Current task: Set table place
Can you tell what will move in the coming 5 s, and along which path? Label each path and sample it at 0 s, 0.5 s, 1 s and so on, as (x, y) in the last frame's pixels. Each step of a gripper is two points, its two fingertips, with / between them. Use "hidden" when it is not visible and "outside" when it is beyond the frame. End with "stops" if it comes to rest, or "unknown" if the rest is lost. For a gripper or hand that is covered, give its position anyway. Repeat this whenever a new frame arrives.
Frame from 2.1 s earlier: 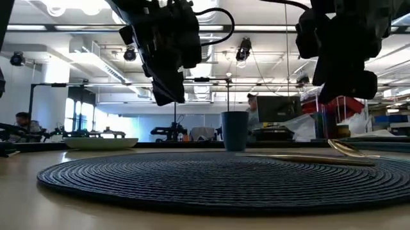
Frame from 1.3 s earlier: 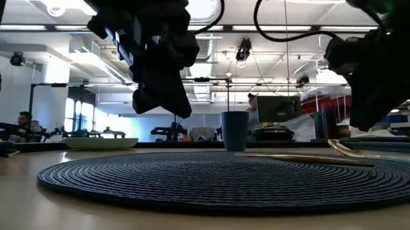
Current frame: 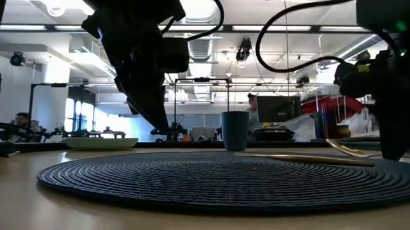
round dark woven placemat: (233, 181) (231, 181) (229, 181) (229, 181) (231, 180) (235, 178) (240, 175) (242, 178) (243, 181) (249, 178) (251, 179)
gold spoon with teal handle: (370, 155) (345, 153) (320, 152) (311, 149) (310, 148) (315, 150) (320, 153) (325, 156) (331, 158) (335, 157) (339, 157)
gold table knife: (307, 159) (306, 159) (305, 159) (305, 159) (306, 159) (309, 160) (313, 161) (320, 162) (327, 164) (328, 164) (335, 164)
left gripper: (167, 133)/(163, 130) (167, 133)/(163, 130) (167, 133)/(163, 130) (167, 133)/(163, 130) (163, 136)/(160, 134) (154, 144)/(151, 142) (145, 152)/(141, 150) (142, 157)/(138, 155) (145, 159)/(141, 157) (157, 157)/(154, 156) (161, 156)/(158, 154)
right gripper: (393, 161)/(387, 158) (353, 159)/(347, 156) (312, 156)/(308, 154) (298, 152)/(294, 150) (301, 150)/(295, 148) (317, 152)/(311, 150) (334, 154)/(326, 152) (346, 154)/(339, 151) (344, 147)/(338, 144) (298, 127)/(293, 124) (279, 127)/(275, 124)

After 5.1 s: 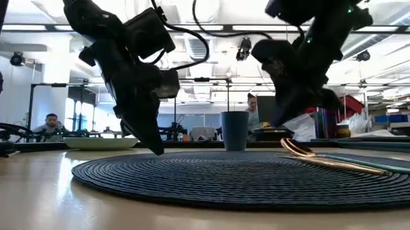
pale green plate: (101, 143) (101, 143) (101, 143) (101, 143) (101, 143) (101, 143) (101, 143) (101, 143) (101, 143) (95, 137) (140, 112)
gold spoon with teal handle: (340, 157) (340, 157) (340, 157) (342, 157) (347, 157) stops
left gripper: (161, 155)/(158, 153) (163, 141)/(160, 139) (163, 137)/(160, 135) (163, 137)/(160, 135) (163, 137)/(160, 135) (163, 136)/(159, 134) (159, 133)/(152, 132) (148, 131)/(136, 129) (126, 146)/(123, 140) (118, 136)/(117, 130) (149, 90)/(136, 85)
right gripper: (276, 127)/(272, 124) (279, 144)/(275, 142) (281, 144)/(276, 142) (282, 144)/(277, 142) (286, 146)/(281, 142) (269, 93)/(266, 89) (274, 66)/(270, 61) (310, 77)/(300, 67) (320, 85)/(312, 74) (321, 85)/(314, 77) (317, 82)/(312, 77)

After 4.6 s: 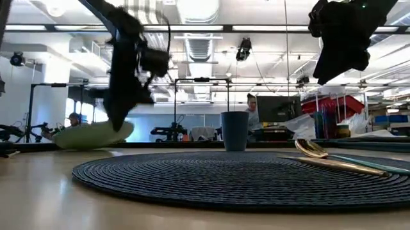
round dark woven placemat: (251, 180) (253, 180) (291, 187) (306, 189) (306, 189) (307, 189) (308, 189) (310, 190) stops
pale green plate: (94, 135) (152, 107) (203, 122) (218, 118) (220, 137) (224, 148) (233, 149) (241, 150) (245, 150) (245, 141) (256, 147)
gold spoon with teal handle: (347, 157) (348, 158) (382, 158) (407, 159) stops
gold table knife: (335, 164) (338, 165) (377, 164) (396, 164) (396, 164) (396, 164) (398, 164) (399, 164) stops
left gripper: (117, 132)/(116, 127) (157, 79)/(141, 74) (206, 112)/(192, 102) (224, 102)/(208, 93) (210, 105)/(198, 97) (214, 113)/(196, 106) (246, 126)/(207, 120) (277, 139)/(217, 135) (296, 144)/(226, 141) (296, 133)/(247, 132) (331, 107)/(259, 124)
right gripper: (320, 85)/(315, 77) (316, 82)/(312, 77) (315, 81)/(311, 77) (331, 93)/(327, 90) (373, 120)/(368, 116) (398, 135)/(393, 132) outside outside outside outside outside

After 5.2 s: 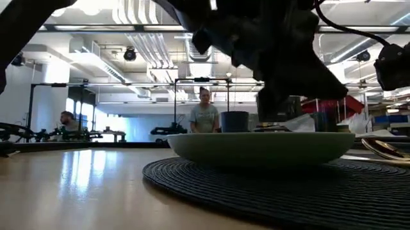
round dark woven placemat: (313, 190) (307, 191) (289, 192) (259, 193) (253, 193) stops
pale green plate: (261, 149) (257, 149) (239, 150) (205, 150) (196, 150) (194, 150) (194, 150) (194, 150) (198, 150) (205, 151) (205, 150)
gold spoon with teal handle: (409, 159) (409, 159) (400, 159) (378, 158) (360, 158) (357, 158) stops
gold table knife: (402, 164) (401, 163) (391, 164) (369, 166) (356, 164) stops
left gripper: (345, 97)/(264, 121) (293, 68)/(231, 78) (259, 43)/(209, 46) (252, 35)/(202, 40) (240, 66)/(189, 62) (241, 101)/(180, 101) (202, 140)/(148, 122) (154, 124)/(127, 117) (118, 128)/(113, 125) (127, 132)/(122, 129) (119, 135)/(114, 132)
right gripper: outside outside outside outside (386, 154)/(380, 151) (374, 144)/(368, 141) (371, 141)/(365, 138) (373, 143)/(367, 139) (374, 144)/(369, 141) (376, 145)/(370, 142) (380, 147)/(374, 144)

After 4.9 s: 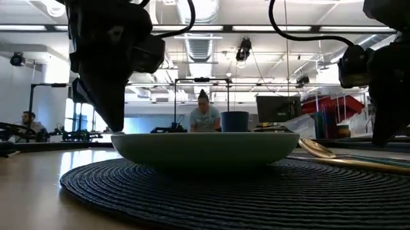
round dark woven placemat: (252, 193) (252, 193) (255, 193) (255, 193) (255, 193) (255, 193) (256, 193) (259, 192) (259, 191) (254, 188) (249, 185)
pale green plate: (205, 151) (203, 148) (208, 151) (208, 151) (228, 151) (231, 151) (231, 151) (232, 150) (229, 149) (221, 149) (214, 150)
gold table knife: (354, 164) (354, 164) (356, 164) (356, 164) (356, 164) (356, 164) (357, 164) (358, 165) (358, 165) (349, 165) (335, 166)
left gripper: (120, 133)/(115, 130) (115, 142)/(111, 138) (117, 140)/(112, 137) (114, 141)/(110, 138) (131, 140)/(126, 137) (125, 136)/(121, 134) (110, 153)/(107, 151) (116, 159)/(112, 156) (119, 162)/(115, 159) (120, 160)/(116, 158) (117, 142)/(114, 139)
right gripper: (380, 147)/(373, 144) (381, 148)/(375, 144) (382, 148)/(375, 144) (382, 148)/(376, 145) (382, 148)/(376, 145) (376, 145)/(370, 142) (366, 144)/(359, 141) (368, 154)/(360, 150) (369, 159)/(361, 156) (367, 158)/(359, 154) (362, 153)/(356, 150)

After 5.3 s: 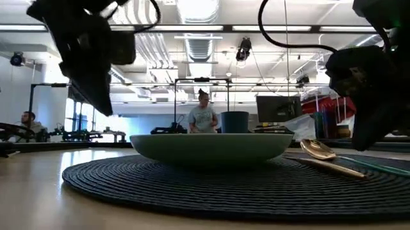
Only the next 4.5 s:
dark folded napkin: (1, 150) (1, 150) (1, 150) (1, 150) (1, 150) (9, 152) (26, 156) (40, 157) (47, 158) (47, 160)
gold fork: hidden hidden hidden hidden hidden hidden (45, 151) (54, 151) (68, 153) (67, 153)
left gripper: (110, 116)/(106, 114) outside outside outside outside (3, 147)/(0, 144) (33, 151)/(28, 148) (59, 154)/(51, 151) (74, 157)/(64, 155) (84, 156)/(49, 142)
right gripper: (360, 151)/(354, 148) (328, 108)/(322, 104) (296, 64)/(291, 59) (264, 20)/(260, 15) stops

